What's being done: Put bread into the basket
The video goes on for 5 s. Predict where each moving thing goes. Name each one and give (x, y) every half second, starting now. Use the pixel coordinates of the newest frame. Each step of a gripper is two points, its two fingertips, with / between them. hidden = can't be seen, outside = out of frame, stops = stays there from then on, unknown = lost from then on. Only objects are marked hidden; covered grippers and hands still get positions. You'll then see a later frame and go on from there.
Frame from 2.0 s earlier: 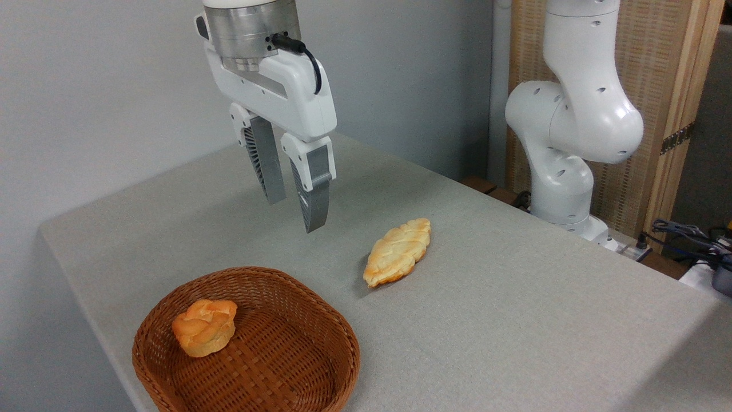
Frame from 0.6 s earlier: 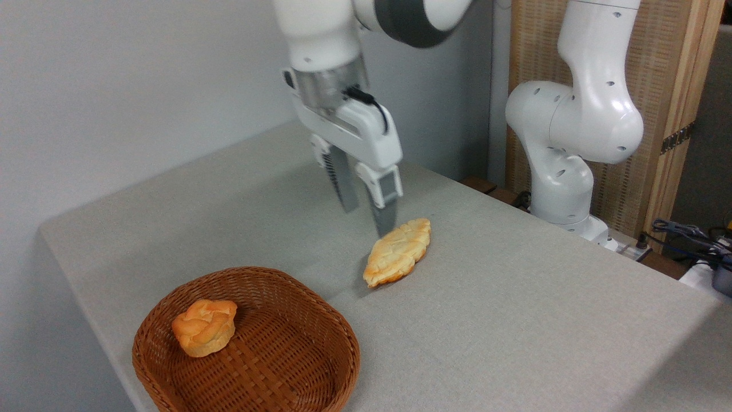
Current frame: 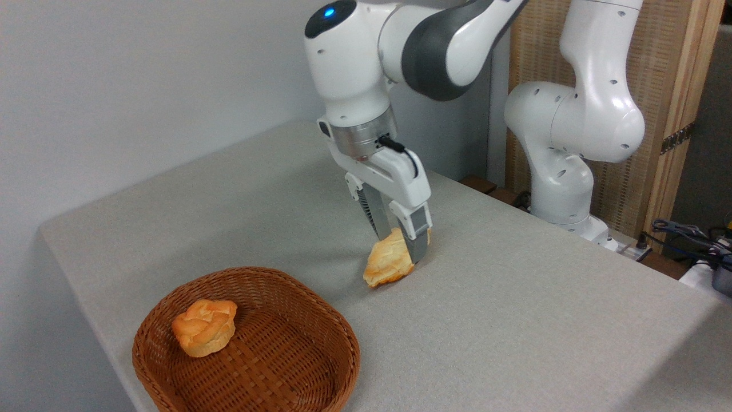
robot gripper: (388, 243)/(419, 261) (380, 247)/(408, 265) (381, 250)/(403, 263) (380, 248)/(399, 260) (376, 245)/(385, 250) (356, 234)/(363, 237) (338, 227)/(342, 229) (340, 227)/(344, 229) (344, 229)/(348, 233) (359, 242)/(362, 248) (371, 249)/(379, 266)

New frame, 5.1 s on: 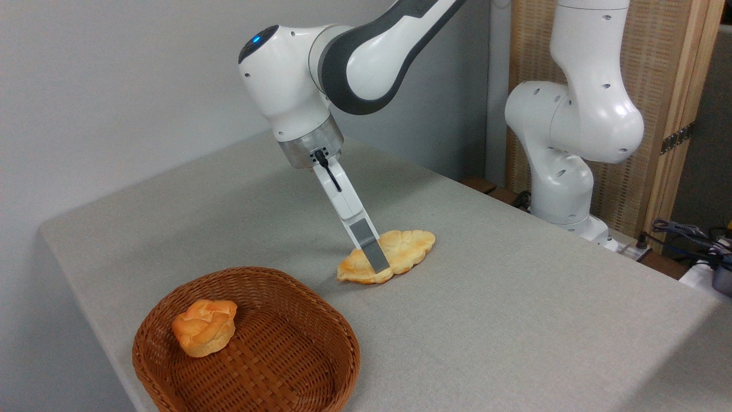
long braided bread: (387, 256) (388, 257) (390, 258) (391, 259) (391, 259) (378, 247) (347, 234) (288, 237) (248, 255) (241, 268) (250, 299)
robot gripper: (373, 251)/(383, 270) (378, 251)/(389, 272) (383, 252)/(395, 273) (387, 254)/(398, 273) (390, 257)/(400, 272) (380, 243)/(387, 255) (350, 230)/(357, 240) (290, 234)/(302, 245) (246, 247)/(265, 269) (236, 237)/(266, 269) (244, 224)/(281, 255)

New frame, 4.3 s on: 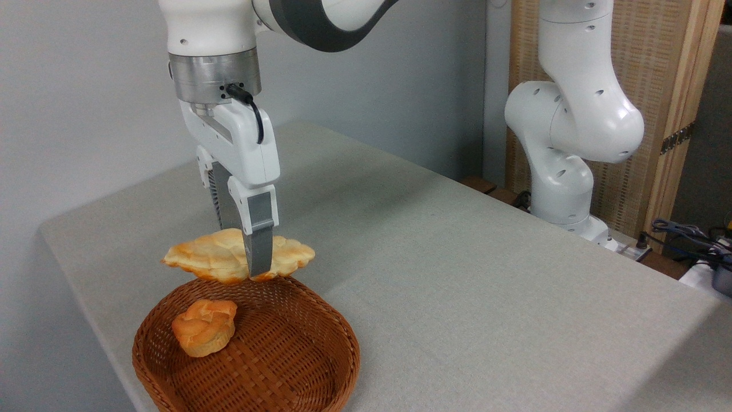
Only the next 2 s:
long braided bread: (238, 255) (246, 287) (255, 318) (258, 331) (258, 331)
robot gripper: (232, 241)/(260, 275) (241, 229)/(275, 261) (249, 217)/(290, 247) (264, 204)/(307, 233) (276, 203)/(317, 230)

